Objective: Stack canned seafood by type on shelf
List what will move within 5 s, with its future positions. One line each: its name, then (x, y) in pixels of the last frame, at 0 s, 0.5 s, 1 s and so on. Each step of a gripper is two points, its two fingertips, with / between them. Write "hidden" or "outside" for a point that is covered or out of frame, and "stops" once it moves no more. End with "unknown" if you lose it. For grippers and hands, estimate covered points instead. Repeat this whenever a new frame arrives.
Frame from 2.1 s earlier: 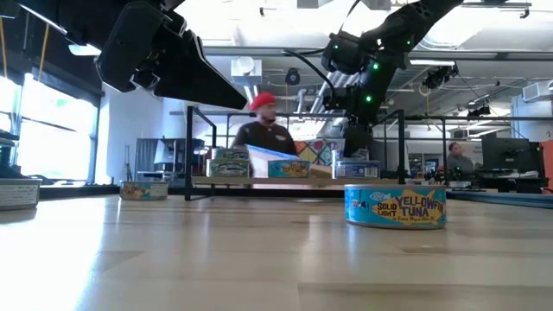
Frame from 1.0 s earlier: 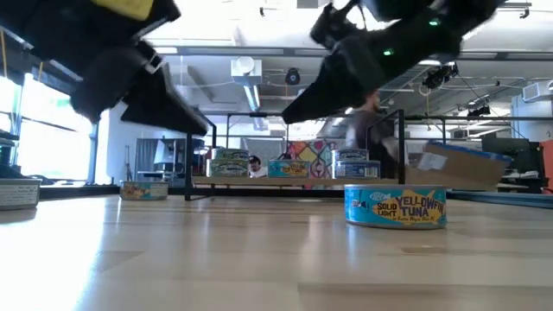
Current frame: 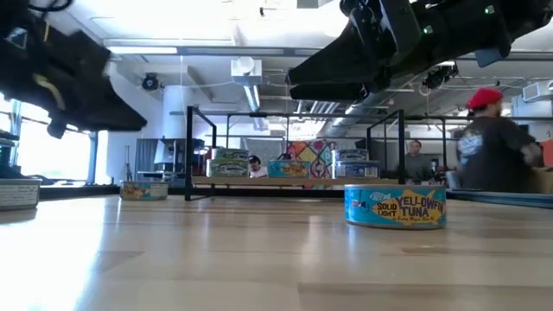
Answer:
teal yellowfin tuna can: (143, 190) (145, 190) (147, 190) (149, 191) (153, 194) (172, 196) (215, 185) (241, 178) (233, 184) (218, 195) (217, 198)
teal yellowfin tuna can: (395, 206) (395, 206) (395, 206) (395, 206) (395, 206) (395, 206) (395, 206) (395, 207) (389, 207) (380, 207) (379, 207)
robot's left gripper: (142, 125)/(146, 122) (148, 159)/(155, 163) (141, 183)/(144, 189) (145, 194)/(145, 194) (152, 193)/(152, 193) (174, 185)/(174, 185) (242, 155)/(242, 155) (252, 143)/(252, 143) (254, 140)/(254, 140) (242, 138)/(242, 138) (211, 193)/(204, 199)
robot's right gripper: (289, 79)/(291, 94) (289, 78)/(290, 94) (289, 79)/(290, 94) (290, 79)/(291, 95) (295, 71)/(289, 91) (308, 92)/(296, 106) (303, 165)/(291, 143) (284, 153)/(270, 127) (249, 176)/(243, 146) (252, 176)/(250, 167) (264, 140)/(263, 135)

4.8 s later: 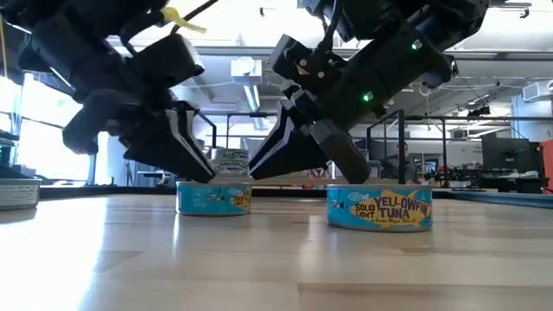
teal yellowfin tuna can: (214, 198) (222, 199) (227, 187) (235, 171) (254, 148) (277, 122) (290, 107) (290, 134) (292, 146) (292, 150) (290, 157)
robot's left gripper: (212, 179)/(209, 182) (211, 198)/(210, 198) (230, 158)/(230, 158) (243, 139)/(243, 139) (246, 108)/(246, 108) (200, 70)/(200, 70) (204, 100)/(204, 100) (209, 107)/(209, 107) stops
robot's right gripper: (253, 174)/(251, 166) (285, 99)/(281, 99) (285, 153)/(269, 139) (243, 173)/(240, 144) (246, 163)/(244, 149) (278, 80)/(279, 72) (285, 91)/(287, 85) (285, 135)/(286, 128) (289, 150)/(290, 141) (286, 152)/(287, 143) (291, 158)/(293, 145)

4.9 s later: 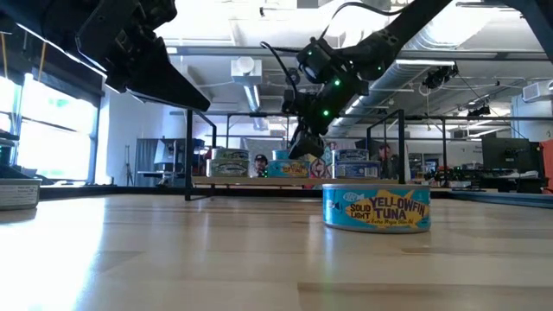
dark blue tuna can: hidden hidden hidden hidden hidden hidden hidden (548, 211) (524, 201) (500, 192) (467, 186)
robot's left gripper: (209, 107)/(209, 107) (209, 107)/(209, 107) (209, 106)/(209, 106) (210, 106)/(210, 106) (211, 105)/(211, 105) (222, 104)/(222, 104) (224, 102)/(224, 102) (280, 83)/(280, 83) (382, 70)/(382, 69) (447, 123)/(447, 129) (439, 134)/(437, 143)
robot's right gripper: (290, 156)/(292, 143) (291, 143)/(294, 131) (317, 109)/(308, 105) (551, 51)/(479, 82) outside outside outside outside (551, 151)/(551, 151) (510, 156)/(510, 156) (471, 149)/(471, 149)

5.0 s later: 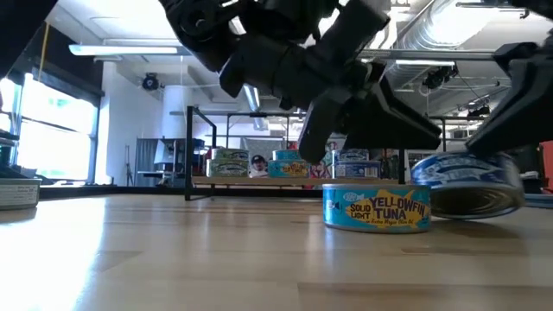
teal yellowfin tuna can: (377, 208) (377, 208) (377, 208) (377, 208) (377, 208) (372, 208) (372, 208) (363, 208) (350, 206) (339, 206) (334, 206)
dark blue tuna can: (467, 186) (448, 186) (458, 185) (458, 201) (470, 205) (470, 205) (448, 203) (448, 203) (443, 203) (422, 204) (399, 201)
robot's left gripper: (439, 134)/(437, 143) (423, 154)/(420, 163) (417, 160)/(417, 160) (435, 135)/(433, 141) (432, 151)/(431, 160) (449, 168)/(449, 177) (447, 162)/(445, 179) (430, 186)/(425, 204) (410, 194)/(409, 198) (394, 167)/(390, 173) (410, 187)/(408, 196)
robot's right gripper: (471, 149)/(471, 149) (447, 152)/(447, 152) (446, 151)/(446, 151) (445, 150)/(445, 150) (501, 105)/(500, 105) (515, 193)/(489, 176) (458, 182)/(457, 181) (458, 133)/(457, 133) (511, 6)/(511, 6) outside outside

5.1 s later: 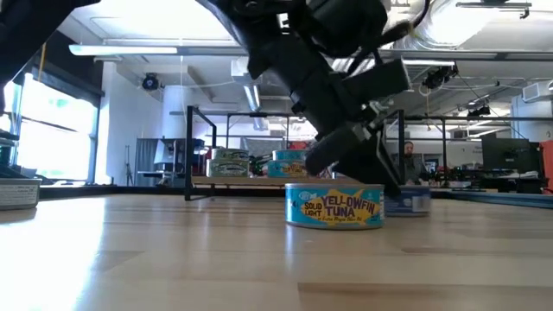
dark blue tuna can: (394, 200) (385, 199) (392, 198) (403, 191) (424, 181) (426, 165) (405, 131) (360, 135) (358, 143) (359, 146) (357, 152)
robot's left gripper: (397, 186)/(396, 194) (391, 198)/(388, 205) (386, 190)/(386, 190) (400, 173)/(400, 173) (423, 150)/(423, 150) (421, 136)/(421, 136) (332, 68)/(333, 68) (276, 99)/(276, 99) (193, 90)/(193, 90) (188, 81)/(188, 81) (189, 80)/(190, 79)
robot's right gripper: outside outside (530, 10)/(518, 15) (499, 165)/(469, 128) (469, 192)/(443, 149) (460, 184)/(449, 166) (424, 117)/(419, 106) (369, 131)/(365, 120) (365, 142)/(361, 133) (370, 152)/(364, 139) (378, 152)/(369, 135)

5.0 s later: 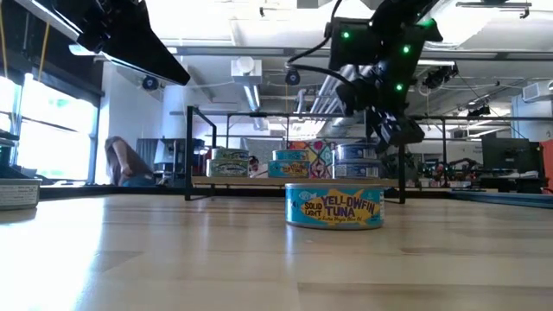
teal yellowfin tuna can: (334, 206) (334, 206) (334, 206) (330, 205) (326, 204) (322, 203) (327, 193) (334, 183) (336, 178) (324, 121) (297, 94)
robot's left gripper: (189, 80)/(190, 79) (191, 77)/(191, 77) (243, 120)/(243, 120) (302, 157)/(302, 157) (303, 161)/(298, 165) (297, 200)/(291, 207) (324, 172)/(324, 172) (339, 153)/(339, 153) (344, 142)/(344, 142) (281, 93)/(282, 93) (217, 76)/(216, 75)
robot's right gripper: (378, 152)/(369, 135) (355, 125)/(347, 114) (440, 135)/(386, 133) (379, 205)/(352, 183) (347, 189)/(334, 173) (337, 143)/(326, 132) (383, 119)/(363, 112) (365, 199)/(341, 162) (356, 188)/(348, 173) (345, 142)/(340, 128) (302, 70)/(304, 57)

